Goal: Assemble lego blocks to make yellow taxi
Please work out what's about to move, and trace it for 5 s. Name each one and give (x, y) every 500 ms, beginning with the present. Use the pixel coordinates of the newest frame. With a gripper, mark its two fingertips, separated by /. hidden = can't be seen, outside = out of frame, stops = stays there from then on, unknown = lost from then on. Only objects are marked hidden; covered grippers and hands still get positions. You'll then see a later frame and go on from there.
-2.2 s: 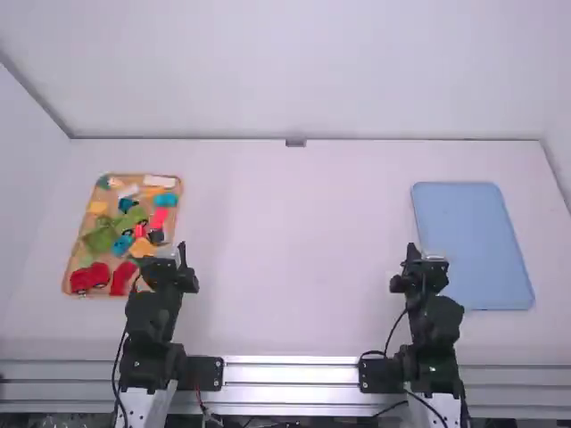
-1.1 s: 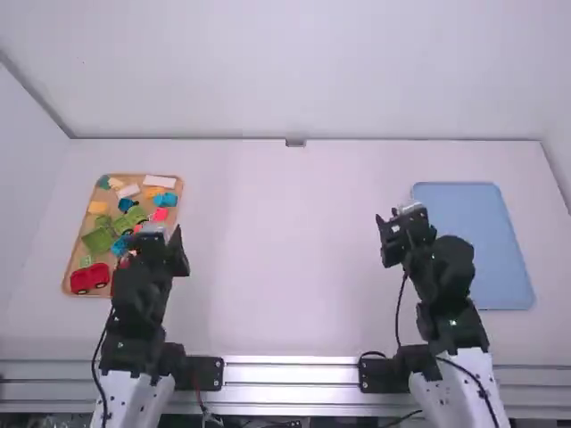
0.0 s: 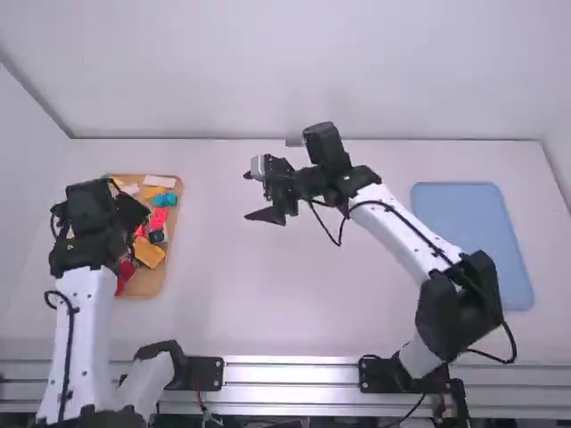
yellow wheeled car base: (147, 253) (147, 253) (147, 253) (147, 253) (147, 253) (148, 253) (147, 247) (183, 209) (233, 218) (283, 249) (296, 256)
robot's left gripper: (107, 236)/(132, 205) (109, 237)/(137, 206) (133, 254)/(157, 228) (140, 267)/(159, 246) (144, 270)/(161, 249) (146, 268)/(162, 250) (145, 266)/(160, 254) (161, 219)/(181, 215) (245, 231)/(258, 244) (282, 250)/(283, 269) (284, 241)/(284, 274)
robot's right gripper: (245, 216)/(244, 178) (212, 238)/(203, 196) (214, 230)/(206, 188) (211, 221)/(207, 179) (209, 221)/(206, 179) (210, 221)/(207, 179) (210, 220)/(209, 178) (249, 206)/(250, 169) (278, 206)/(281, 162) (297, 223)/(321, 183) (298, 219)/(323, 182)

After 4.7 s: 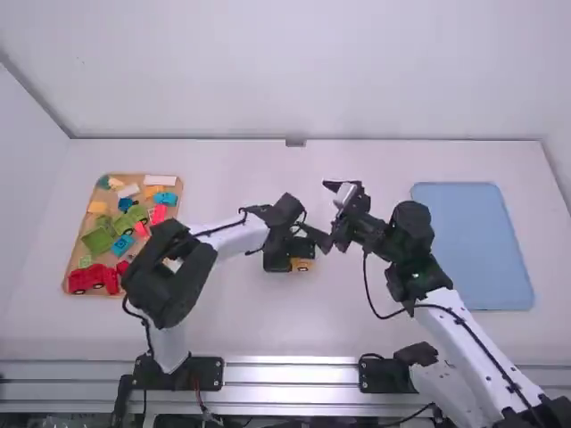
robot's left gripper: (286, 248)/(286, 270) (272, 222)/(280, 255) (183, 197)/(216, 206) (92, 221)/(125, 196) (81, 195)/(114, 168) (82, 171)/(113, 146) (99, 186)/(126, 164) (103, 192)/(128, 169) (104, 196)/(125, 176) (108, 200)/(124, 184) (105, 198)/(120, 185)
robot's right gripper: (298, 221)/(323, 184) (292, 213)/(313, 176) (250, 192)/(259, 153) (223, 192)/(225, 155) (215, 199)/(216, 161) (218, 199)/(219, 161) (219, 201)/(221, 165) stops

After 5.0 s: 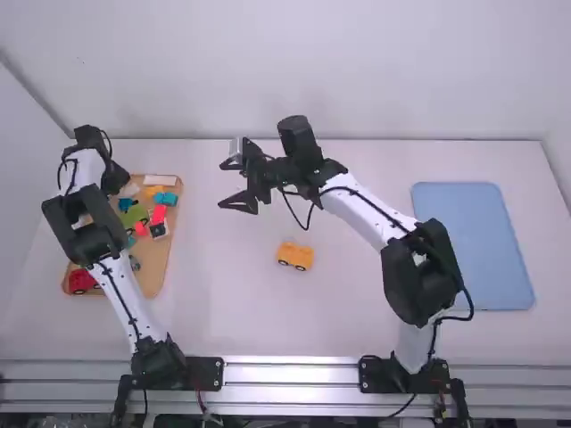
small yellow brick: hidden hidden hidden hidden hidden (137, 159) (164, 166) (210, 178) (256, 189) (269, 188) (271, 187)
robot's left gripper: (105, 198)/(120, 185) (109, 194)/(127, 177) (112, 193)/(128, 179) (116, 186)/(123, 181) (108, 187)/(113, 183) (102, 163)/(108, 159) (208, 184)/(215, 186) (233, 185)/(239, 189) (257, 189)/(262, 194) (267, 188)/(273, 193) (268, 187)/(273, 192)
robot's right gripper: (220, 203)/(222, 167) (214, 210)/(214, 173) (213, 214)/(211, 176) (213, 215)/(211, 178) (218, 211)/(218, 175) (238, 190)/(243, 159) (251, 175)/(267, 153) (261, 172)/(284, 146) (273, 189)/(288, 169) (268, 191)/(276, 180) (263, 188)/(270, 181)

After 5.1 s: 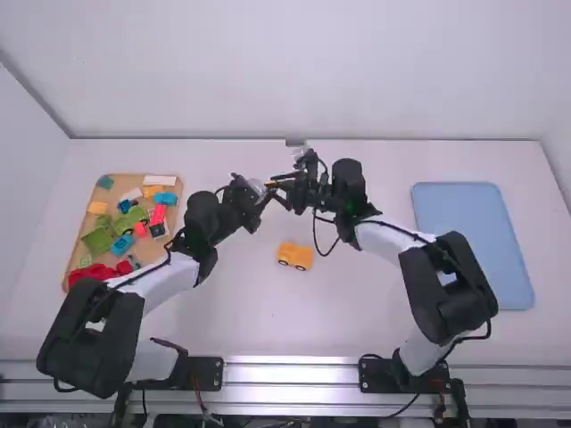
small yellow brick: (271, 187) (270, 189) (276, 189) (269, 202) (269, 211) (264, 217) (267, 215) (262, 214) (260, 225) (259, 240) (257, 249)
robot's left gripper: (268, 186)/(273, 192) (256, 177)/(283, 202) (236, 183)/(254, 208) (250, 202)/(256, 232) (263, 205)/(268, 239) (263, 209)/(268, 234) (265, 214)/(267, 226) (263, 215)/(266, 224) (255, 219)/(261, 226) (252, 238)/(255, 246) (253, 242)/(252, 257)
robot's right gripper: (264, 186)/(270, 181) (261, 189)/(266, 184) (271, 189)/(273, 182) (263, 207)/(263, 198) (264, 214)/(263, 205) (260, 221)/(258, 211) (262, 220)/(261, 210) (264, 232)/(258, 194) (284, 189)/(308, 168) (306, 181)/(344, 166) (325, 194)/(361, 182)

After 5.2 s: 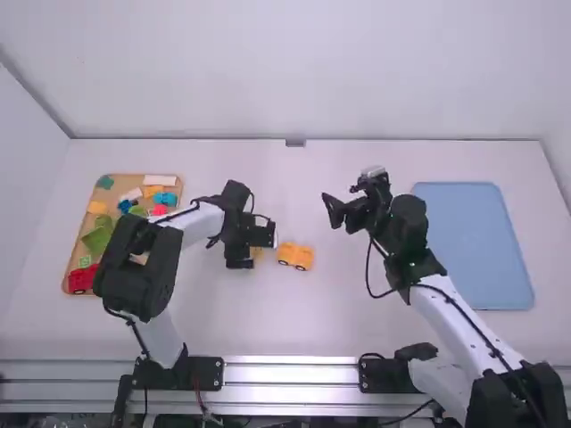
small yellow brick: (256, 253) (256, 253) (256, 253) (256, 253) (256, 253) (256, 253) (257, 255) (258, 254) (259, 243) (264, 240) (268, 240)
robot's left gripper: (254, 235)/(252, 267) (256, 219)/(256, 253) (254, 225)/(255, 259) (257, 234)/(258, 265) (257, 233)/(258, 263) (257, 248)/(257, 262) (257, 250)/(257, 262) (258, 252)/(258, 262) (258, 243)/(258, 253) (265, 235)/(265, 245) (269, 237)/(269, 247)
robot's right gripper: (324, 194)/(358, 180) (319, 196)/(352, 180) (312, 195)/(344, 176) (304, 196)/(333, 174) (299, 200)/(326, 175) (299, 200)/(326, 176) (299, 200)/(326, 176) (305, 196)/(334, 173) (316, 214)/(343, 191) (304, 241)/(322, 214) (303, 258)/(318, 228)

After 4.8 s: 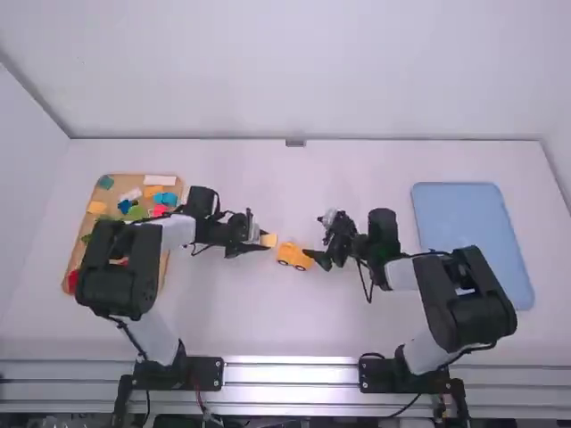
small yellow brick: (268, 240) (269, 240) (270, 240) (281, 246) (282, 243) (286, 245) stops
robot's left gripper: (269, 237)/(269, 247) (270, 235)/(269, 246) (271, 236)/(271, 246) (282, 242)/(281, 252) (282, 240)/(282, 250) (286, 241)/(286, 251) stops
robot's right gripper: (303, 248)/(317, 218) (294, 265)/(308, 235) (290, 267)/(301, 236) (300, 265)/(304, 238) (299, 263)/(299, 235) (300, 263)/(299, 235) (298, 262)/(297, 243) stops

